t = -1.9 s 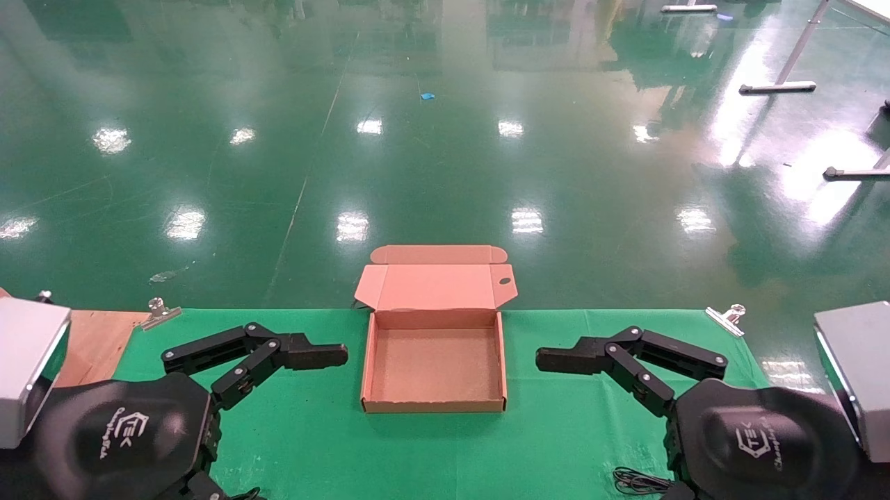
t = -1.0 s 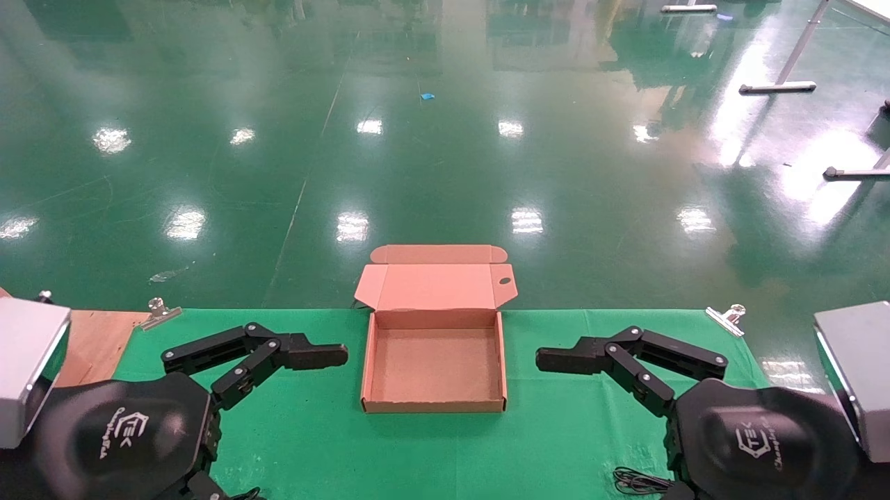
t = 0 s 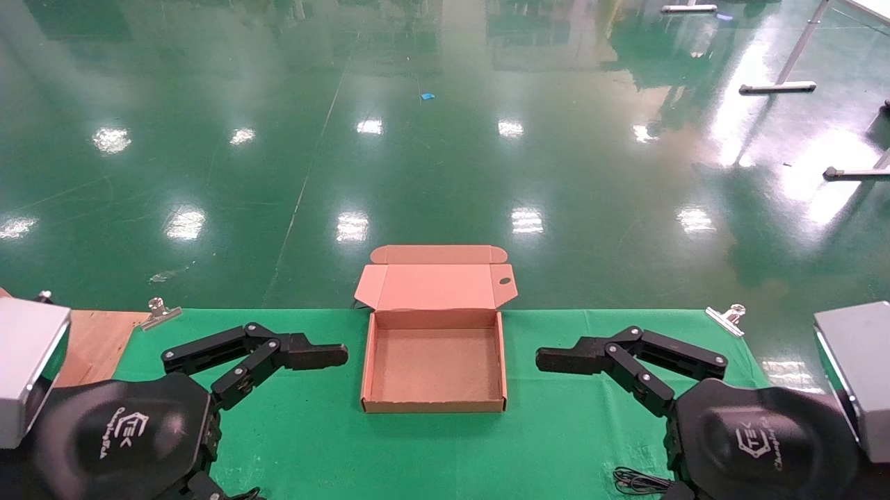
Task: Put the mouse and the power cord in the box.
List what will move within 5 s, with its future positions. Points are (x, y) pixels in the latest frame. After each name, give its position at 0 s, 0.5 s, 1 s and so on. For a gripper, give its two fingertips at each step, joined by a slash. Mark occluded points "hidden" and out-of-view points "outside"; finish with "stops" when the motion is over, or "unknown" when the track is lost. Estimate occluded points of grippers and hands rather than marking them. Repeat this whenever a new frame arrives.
robot's left gripper: (329, 498)/(332, 371) outside/(337, 391) outside/(313, 449) outside/(252, 477) outside/(209, 478) outside/(199, 478) outside/(200, 483) outside/(196, 497) outside outside outside
robot's right gripper: outside/(546, 396) outside/(544, 418) outside/(584, 476) outside/(652, 464) outside/(658, 457) outside/(663, 461) outside/(664, 463) outside/(664, 476) outside/(668, 492) (672, 499)/(669, 493) (675, 494)/(672, 487)

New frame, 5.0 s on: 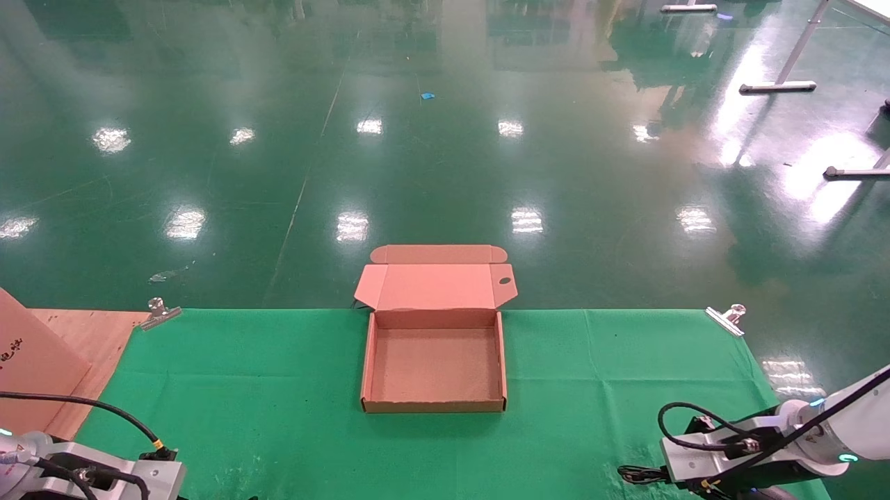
black power cord: (222, 499) (222, 499) hidden hidden hidden hidden (242, 408) (348, 324) (409, 273) (399, 250) (442, 300)
black wired mouse: (688, 483) (690, 487) (690, 491) (689, 494) (689, 494) (690, 493) (666, 431) (572, 311) (511, 247) (543, 272) (564, 311)
robot's left gripper: outside outside outside outside outside outside (214, 450)/(220, 434) (317, 328)/(323, 313) (372, 289)/(378, 274) (397, 249)/(397, 236) (430, 313)/(431, 302)
robot's right gripper: (675, 494)/(672, 487) (675, 498)/(672, 492) outside/(674, 497) outside/(673, 499) outside outside/(674, 497) (645, 424)/(643, 419) (564, 294)/(563, 288) (522, 245)/(521, 239) (538, 253)/(536, 247) (557, 287)/(556, 282)

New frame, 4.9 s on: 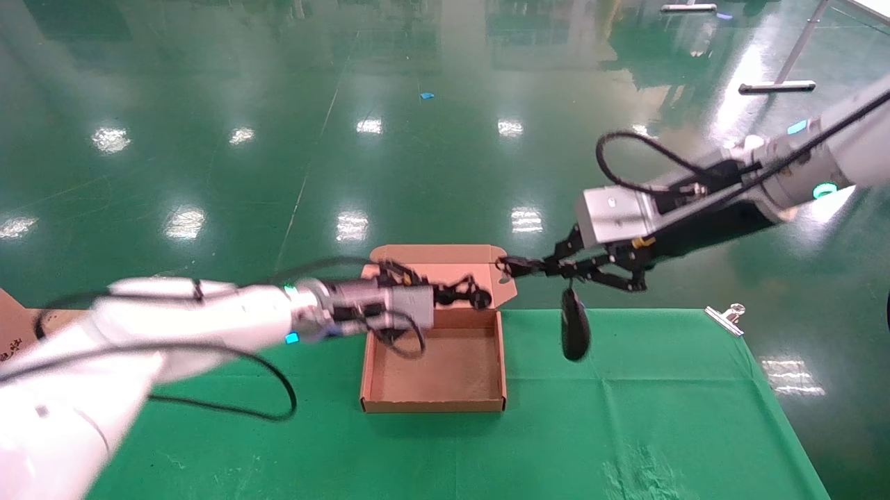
black power cord: (442, 293) (439, 330) (435, 346) stops
black wired mouse: (565, 308) (562, 321) (557, 322) (514, 320) (443, 319) (415, 320) (423, 324) (431, 328) (436, 331) stops
robot's left gripper: (427, 299)/(428, 287) (424, 336)/(428, 326) (423, 337)/(427, 322) (390, 312)/(390, 278) (282, 310)/(272, 257) (235, 343)/(222, 284) (232, 345)/(220, 286) (233, 345)/(220, 286) (260, 349)/(244, 287) (301, 361)/(283, 292) (329, 389)/(312, 307)
robot's right gripper: (554, 281)/(553, 275) (561, 303)/(560, 297) (558, 307)/(557, 301) (515, 305)/(514, 300) (449, 313)/(447, 308) (413, 328)/(412, 323) (435, 349)/(434, 345) (438, 354)/(436, 345) (433, 393)/(430, 364) (420, 438)/(428, 383) (433, 450)/(450, 378)

